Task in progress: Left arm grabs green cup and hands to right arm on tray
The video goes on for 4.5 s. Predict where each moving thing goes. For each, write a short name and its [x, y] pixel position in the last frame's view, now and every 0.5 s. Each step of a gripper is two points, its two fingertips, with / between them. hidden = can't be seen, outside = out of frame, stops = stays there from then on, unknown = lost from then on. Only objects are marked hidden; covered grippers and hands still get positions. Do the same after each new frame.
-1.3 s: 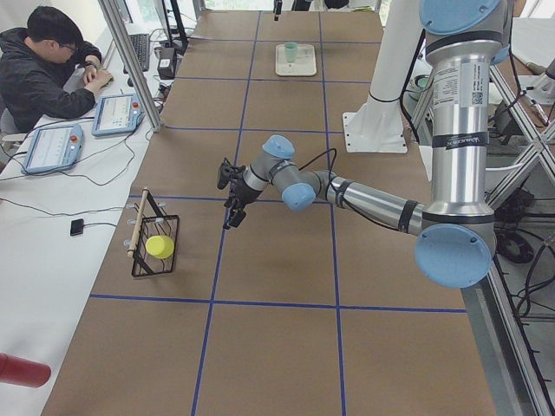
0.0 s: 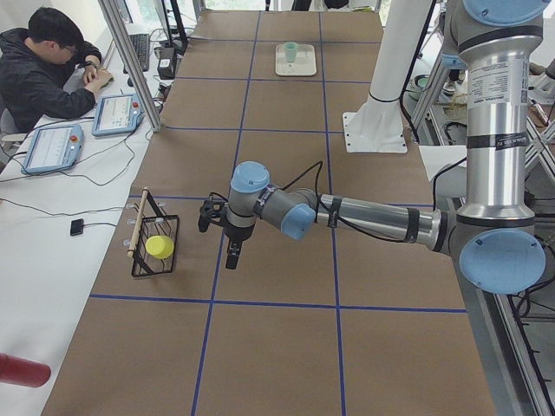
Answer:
robot's left gripper: [228, 267]/[234, 242] [238, 283]/[246, 256] [245, 290]/[254, 260] [256, 298]/[262, 267] [257, 298]/[263, 267] [256, 297]/[262, 266] [255, 296]/[261, 265] stops
robot's right gripper: [267, 12]/[268, 6] [274, 8]/[274, 3] [279, 7]/[279, 2] [281, 8]/[282, 3] [282, 8]/[283, 3] [279, 2]/outside stops

